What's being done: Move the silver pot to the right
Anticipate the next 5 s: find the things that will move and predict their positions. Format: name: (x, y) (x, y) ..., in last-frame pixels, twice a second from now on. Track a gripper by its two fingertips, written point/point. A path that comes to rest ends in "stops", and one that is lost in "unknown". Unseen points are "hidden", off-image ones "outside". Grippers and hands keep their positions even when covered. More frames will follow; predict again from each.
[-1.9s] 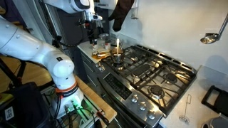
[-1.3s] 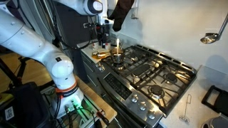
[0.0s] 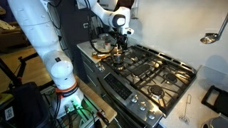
silver pot: (118, 55) (118, 55) (118, 55) (118, 55) (118, 55) (118, 55) (120, 56) (121, 57) (126, 58) (136, 62) (147, 67)
long-handled spoon: (118, 49) (118, 49) (118, 49) (118, 49) (118, 49) (119, 49) (120, 49) hidden hidden hidden (155, 64)
gripper: (124, 54)/(119, 50) (124, 53)/(120, 49) (126, 54)/(121, 50) (127, 56)/(121, 52) (125, 56)/(123, 55) (124, 56)/(124, 55) (125, 55)/(124, 55) (126, 59)/(125, 59) (129, 64)/(129, 63) (135, 68)/(135, 67) (144, 71)/(144, 70)

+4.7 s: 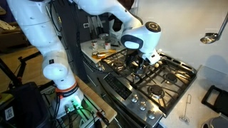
silver pot: (140, 64) (152, 70) (152, 71) (156, 75) (160, 77) (162, 77) (162, 77) (160, 77) (160, 77) (159, 77) (158, 74)
long-handled spoon: (147, 60) (161, 67) (162, 68) (166, 74) (171, 76) (173, 79) (173, 80) (171, 78) (169, 77) (169, 76) (168, 71)
gripper: (139, 69)/(139, 68) (147, 73)/(147, 73) (147, 75)/(147, 74) (148, 79)/(149, 79) (151, 81)/(151, 80) (154, 82)/(155, 81) (155, 82)/(155, 81) (154, 81)/(155, 80) (153, 81)/(153, 80) (153, 81)/(153, 80) (152, 78)/(153, 77)

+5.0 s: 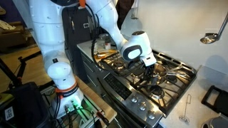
silver pot: (158, 74) (159, 73) (161, 72) (161, 73) (165, 75) (164, 77) (164, 79) stops
long-handled spoon: (168, 71) (169, 71) (171, 71) (172, 71) (176, 74) (175, 76) (176, 78) stops
gripper: (152, 78)/(153, 77) (154, 77)/(154, 76) (155, 77)/(155, 77) (156, 77)/(156, 76) (158, 79)/(159, 79) (157, 80)/(158, 79) (157, 82)/(158, 81) (158, 83)/(158, 82) (157, 83)/(161, 78) (155, 80)/(159, 71) (157, 80)/(157, 71)

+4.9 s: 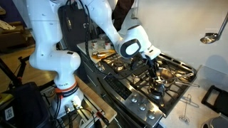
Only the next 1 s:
gripper: (157, 80)/(158, 71) (155, 81)/(151, 72) (153, 77)/(145, 70)

